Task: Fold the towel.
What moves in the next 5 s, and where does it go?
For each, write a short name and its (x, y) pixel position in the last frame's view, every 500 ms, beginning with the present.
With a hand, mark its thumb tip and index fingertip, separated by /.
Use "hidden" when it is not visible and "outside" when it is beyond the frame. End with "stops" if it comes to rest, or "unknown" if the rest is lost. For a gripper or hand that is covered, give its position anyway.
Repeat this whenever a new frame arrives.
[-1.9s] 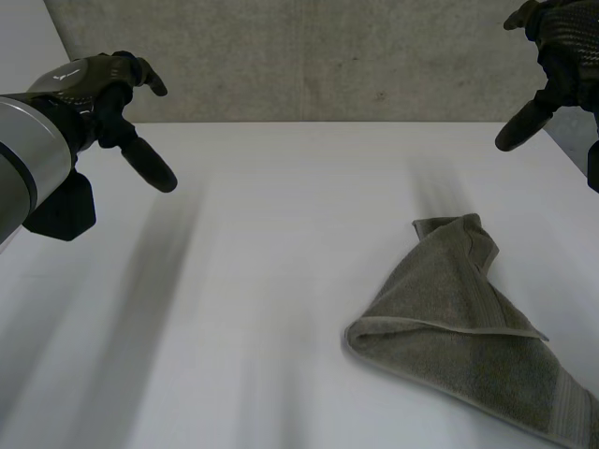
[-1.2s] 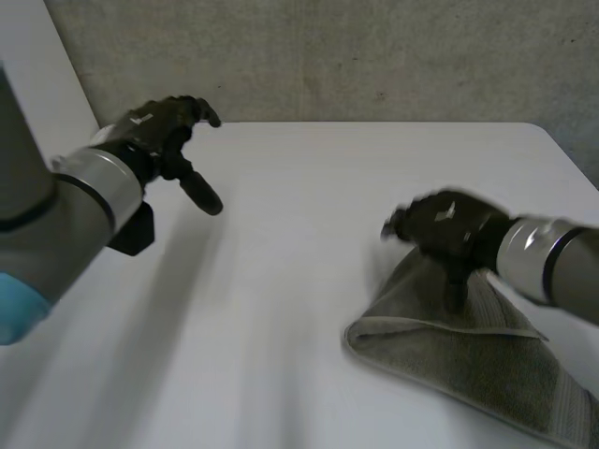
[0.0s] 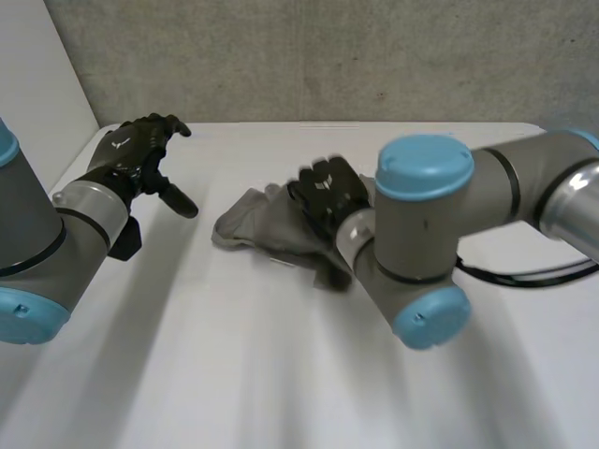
gray towel: (304, 226) (308, 227) (311, 228) (314, 228) (314, 228) (315, 228) (330, 237) (338, 238) (317, 243) (301, 230) (303, 186)
left hand: (193, 213)/(188, 134) (218, 216)/(225, 147) (244, 219)/(262, 161) (263, 211)/(278, 180) (274, 208)/(288, 177) (276, 211)/(292, 185) (277, 207)/(291, 188) (268, 204)/(282, 186) (190, 203)/(204, 185) (139, 199)/(152, 182) (153, 191)/(164, 175)
right hand: (323, 238)/(291, 190) (342, 268)/(317, 213) (360, 298)/(343, 237) (372, 319)/(358, 254) (370, 305)/(359, 243) (356, 287)/(349, 260) (398, 291)/(388, 273) (435, 278)/(422, 259) (470, 239)/(452, 220) (475, 212)/(455, 193) (438, 209)/(419, 190)

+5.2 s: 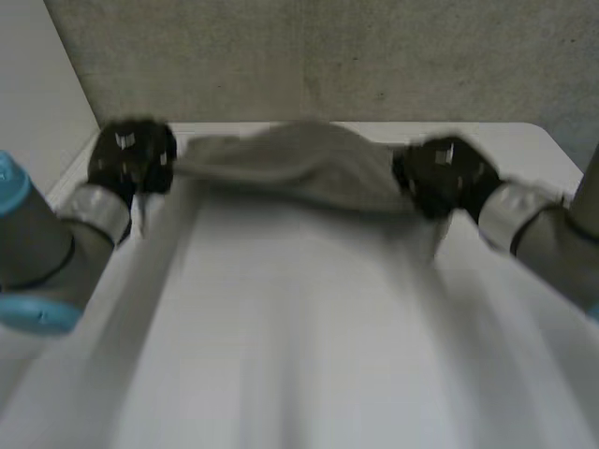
gray towel: (304, 168) (315, 230) (315, 232) (315, 228) (317, 215) (314, 201) (315, 153) (324, 97) (310, 159) (316, 199) (316, 204)
left hand: (159, 187)/(168, 172) (157, 272)/(165, 252) (157, 273)/(165, 252) (153, 270)/(162, 248) (150, 265)/(157, 245) (105, 194)/(111, 167) (61, 62)/(66, 36) (108, 33)/(112, 29) (150, 178)/(153, 159) (141, 239)/(145, 218) (133, 238)/(139, 215)
right hand: (423, 209)/(404, 189) (462, 297)/(449, 275) (465, 297)/(454, 277) (465, 298)/(453, 279) (491, 257)/(482, 235) (528, 196)/(512, 169) (561, 81)/(538, 57) (533, 32)/(519, 28) (476, 181)/(461, 159) (484, 267)/(467, 240) (498, 255)/(484, 230)

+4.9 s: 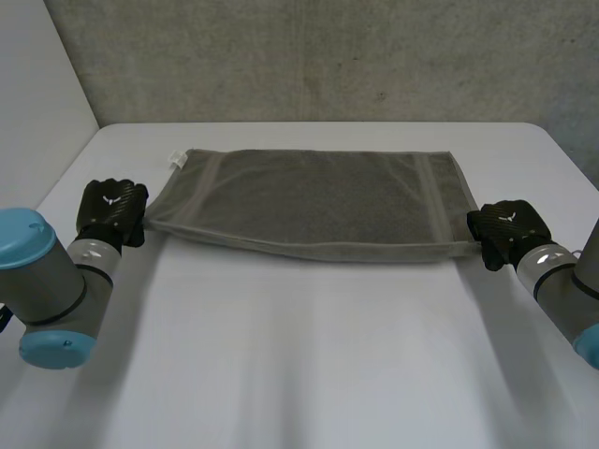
gray towel: (316, 203) (314, 209) (320, 217) (327, 226) (329, 231) (329, 234) (329, 238) (342, 241) (354, 244) (335, 251) (335, 251)
left hand: (139, 242)/(143, 220) (113, 223)/(120, 197) (135, 211)/(143, 188) (158, 199)/(166, 178) (168, 210)/(175, 177) (170, 235)/(174, 183) (172, 261)/(173, 189) (171, 263)/(173, 190) (169, 265)/(172, 191) (171, 268)/(174, 194) (283, 278)/(304, 204)
right hand: (490, 265)/(476, 239) (532, 215)/(515, 192) (515, 209)/(499, 186) (499, 203)/(484, 180) (493, 219)/(479, 193) (493, 250)/(482, 219) (494, 281)/(485, 245) (427, 239)/(408, 201) (360, 196)/(330, 156) (380, 259)/(345, 191) (423, 323)/(392, 249)

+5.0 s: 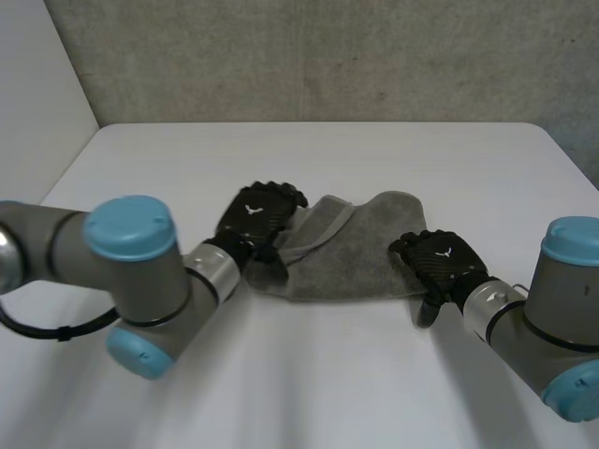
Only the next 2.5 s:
gray towel: (335, 251) (329, 250) (327, 255) (342, 274) (324, 290) (311, 309)
left hand: (283, 278)/(304, 204) (259, 265)/(263, 200) (221, 268)/(214, 204) (195, 268)/(193, 194) (197, 243)/(194, 166) (221, 217)/(218, 136)
right hand: (423, 323)/(392, 249) (421, 311)/(393, 255) (429, 309)/(401, 270) (444, 326)/(416, 291) (369, 270)/(330, 226) (339, 316)/(288, 239)

